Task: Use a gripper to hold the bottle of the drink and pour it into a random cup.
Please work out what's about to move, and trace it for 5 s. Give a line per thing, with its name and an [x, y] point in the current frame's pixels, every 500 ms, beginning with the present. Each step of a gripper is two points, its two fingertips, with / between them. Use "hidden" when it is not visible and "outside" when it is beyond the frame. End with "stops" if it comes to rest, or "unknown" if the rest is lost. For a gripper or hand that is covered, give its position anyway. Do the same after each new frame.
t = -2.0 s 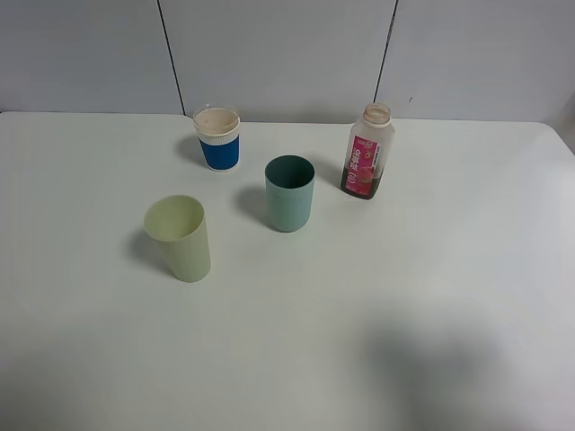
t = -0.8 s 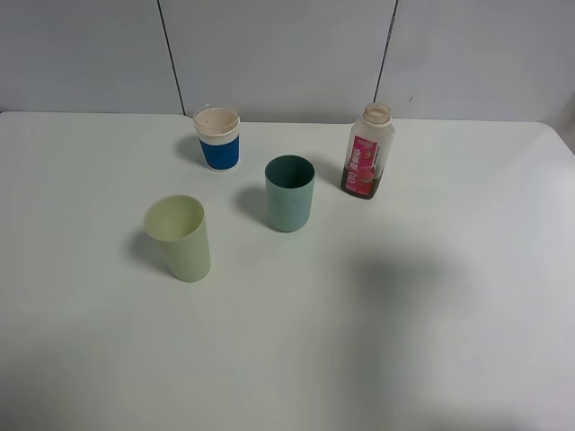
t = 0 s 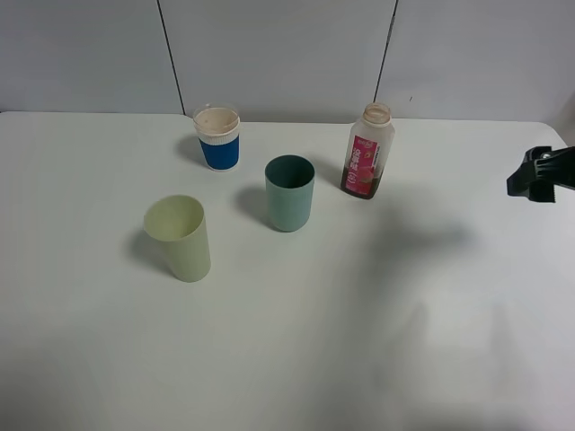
clear drink bottle with pink label: [367, 153] [367, 153] [367, 153] [367, 153] [367, 153] [368, 152] [368, 150] [367, 148] [361, 136] [345, 123] [323, 115]
black robot gripper: [509, 188]/[530, 154] [454, 193]/[479, 164] [399, 197]/[428, 173] [369, 189]/[402, 163] [356, 176]/[392, 144] [350, 175]/[381, 147] [356, 160]/[376, 147] [354, 158]/[375, 145] [348, 147]/[369, 134] [332, 136]/[355, 123] [314, 130]/[336, 113]

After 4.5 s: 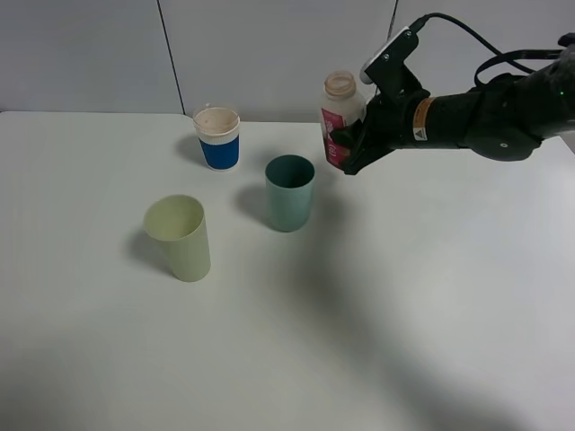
clear drink bottle with pink label: [344, 122] [324, 115] [326, 117] [325, 121] [328, 125] [332, 128] [332, 119] [330, 108] stops
black robot gripper: [331, 136]/[354, 122] [314, 130]/[336, 113] [322, 133]/[335, 111] [324, 138]/[331, 112] [328, 142]/[332, 115] [334, 144]/[336, 117] [333, 133]/[335, 107] [330, 121]/[333, 97] stops

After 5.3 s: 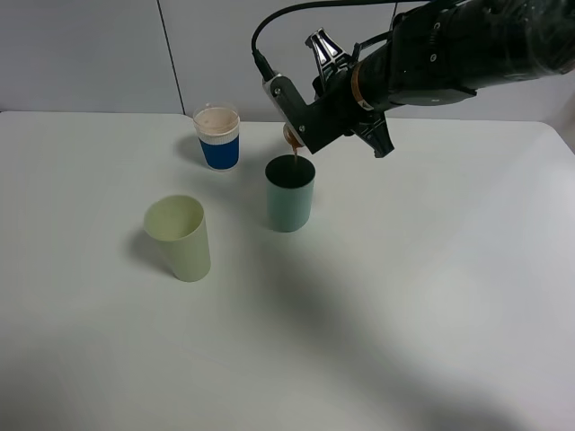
clear drink bottle with pink label: [328, 108] [328, 108] [328, 108] [327, 108] [323, 108] [322, 107] [321, 99] stops
black robot gripper: [330, 120]/[332, 97] [330, 120]/[332, 97] [330, 120]/[332, 97] [329, 120]/[330, 97] [325, 119]/[325, 96] [325, 118]/[325, 95] [323, 109]/[324, 87] stops

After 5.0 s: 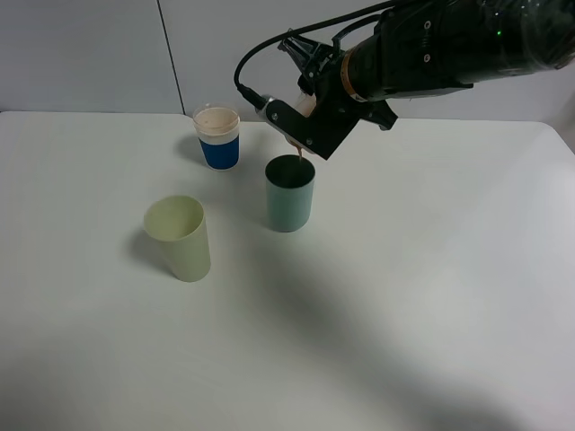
clear drink bottle with pink label: [318, 100] [316, 100] [315, 100] [314, 99] [332, 85] [346, 75] [350, 92] [352, 118] [352, 135] [350, 140] [349, 144]
black robot gripper: [321, 110]/[320, 87] [318, 110]/[318, 87] [317, 110]/[318, 87] [312, 110]/[321, 88] [324, 96]/[343, 77] [331, 88]/[356, 73] [333, 103]/[359, 90] [334, 127]/[360, 115] [335, 143]/[361, 132] [334, 147]/[359, 135] [333, 151]/[358, 138]

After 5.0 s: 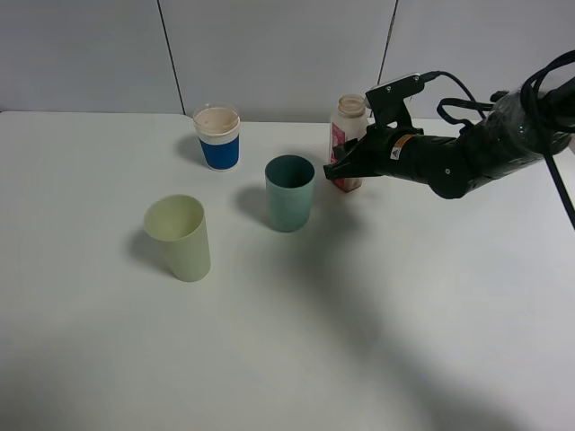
black robot gripper: [333, 151]/[358, 138] [331, 154]/[360, 138] [324, 159]/[365, 137] [326, 141]/[374, 118] [365, 77]/[402, 62] [414, 26]/[445, 13] outside outside outside outside outside

